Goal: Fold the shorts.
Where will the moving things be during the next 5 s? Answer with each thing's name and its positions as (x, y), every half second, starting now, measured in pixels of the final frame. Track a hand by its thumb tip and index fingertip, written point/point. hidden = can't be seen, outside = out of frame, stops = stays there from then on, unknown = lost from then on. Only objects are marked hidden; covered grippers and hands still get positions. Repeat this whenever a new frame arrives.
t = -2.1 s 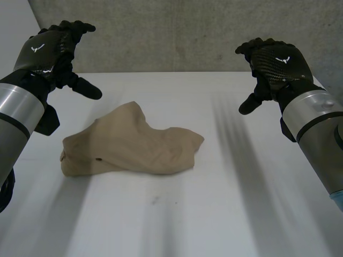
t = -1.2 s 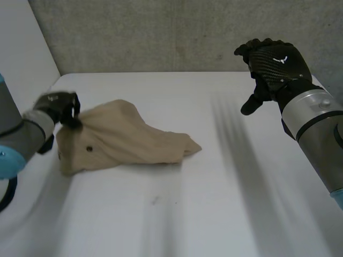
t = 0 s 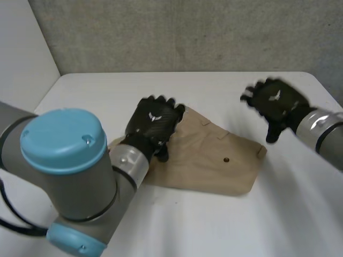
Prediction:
khaki shorts: (189, 155) (187, 155) (181, 152) (174, 148) (178, 147) (169, 158) (160, 170) (164, 168) (169, 155) (164, 98) (158, 41)
left robot hand: (164, 159)/(182, 110) (156, 171)/(167, 135) (139, 147)/(147, 121) (127, 120)/(133, 97) (147, 168)/(152, 132) (141, 160)/(149, 128) (135, 151)/(146, 124) (149, 176)/(158, 137) (163, 194)/(169, 150) (141, 115)/(147, 88) (120, 37)/(125, 25)
right robot hand: (271, 141)/(242, 99) (260, 161)/(236, 132) (250, 152)/(232, 130) (236, 124)/(226, 106) (215, 111)/(209, 94) (212, 121)/(205, 104) (208, 131)/(201, 113) (213, 124)/(209, 107) (217, 111)/(213, 96) (221, 66)/(217, 56) (226, 21)/(220, 16)

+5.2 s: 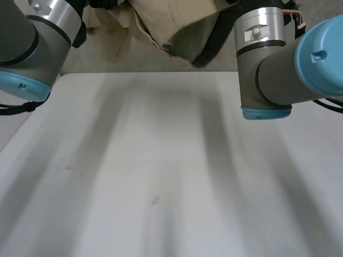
khaki shorts: (155, 19) (157, 83) (158, 135) (158, 130) (161, 139) (170, 85) (166, 52) (171, 127) (181, 148) (184, 138) (185, 143)
left robot hand: (111, 5)/(116, 0) (131, 91)/(136, 73) (141, 162)/(146, 136) (121, 138)/(123, 119) (106, 124)/(111, 109) outside outside (119, 91)/(127, 72) (123, 80)/(130, 64) (126, 76)/(132, 38) (137, 152)/(146, 99)
right robot hand: (228, 3)/(222, 0) (219, 82)/(211, 67) (212, 147)/(201, 123) (217, 137)/(205, 114) (238, 126)/(222, 104) outside (274, 19)/(263, 0) (250, 71)/(238, 52) (233, 92)/(224, 73) (247, 89)/(237, 54) (261, 137)/(246, 99)

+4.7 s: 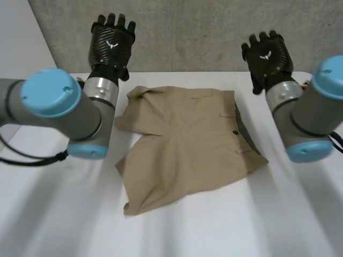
left robot hand: (125, 79)/(132, 24) (145, 201)/(155, 149) (134, 212)/(141, 174) (112, 187)/(117, 158) (112, 190)/(119, 157) (119, 203)/(128, 162) (123, 204)/(133, 161) (124, 208)/(134, 165) (123, 210)/(134, 167) (124, 211)/(134, 169) (124, 213)/(134, 174)
right robot hand: (257, 92)/(245, 47) (264, 167)/(246, 134) (261, 167)/(248, 143) (262, 165)/(250, 145) (261, 166)/(249, 145) (260, 169)/(247, 145) (260, 168)/(247, 146) (260, 163)/(248, 140) (263, 168)/(244, 136) (260, 165)/(247, 145) (258, 158)/(249, 143)

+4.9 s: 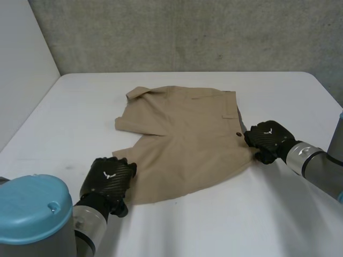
khaki shorts: (183, 143) (183, 144) (185, 137) (185, 151) (193, 164) (199, 154) (198, 143) (198, 143) (199, 141) stops
left robot hand: (124, 214)/(134, 173) (124, 211)/(133, 179) (118, 178)/(124, 158) (109, 192)/(116, 171) (109, 192)/(116, 173) (123, 147)/(128, 134) (137, 122)/(147, 91) (151, 140)/(165, 100) (133, 164)/(140, 134) (135, 142)/(147, 108) (142, 138)/(151, 111)
right robot hand: (258, 157)/(249, 142) (258, 160)/(249, 146) (260, 160)/(251, 147) (265, 173)/(254, 159) (282, 183)/(270, 168) (277, 151)/(267, 135) (265, 130)/(253, 99) (244, 133)/(232, 100) (253, 144)/(247, 111) (264, 119)/(255, 79) (265, 149)/(255, 117)

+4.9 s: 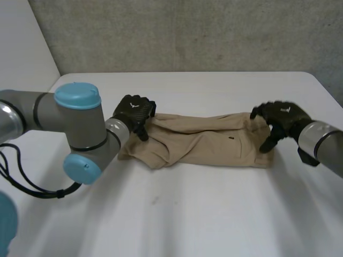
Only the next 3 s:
khaki shorts: (199, 141) (206, 140) (213, 140) (213, 141) (203, 142) (193, 144) (186, 146)
left robot hand: (145, 139)/(153, 114) (131, 133)/(141, 101) (118, 126)/(128, 88) (117, 128)/(127, 86) (136, 141)/(144, 102) (155, 155)/(161, 117) (166, 163)/(171, 126)
right robot hand: (263, 150)/(252, 117) (277, 144)/(266, 117) (291, 137)/(280, 116) (287, 136)/(276, 116) (256, 143)/(246, 118) (224, 151)/(215, 119) (206, 155)/(197, 120)

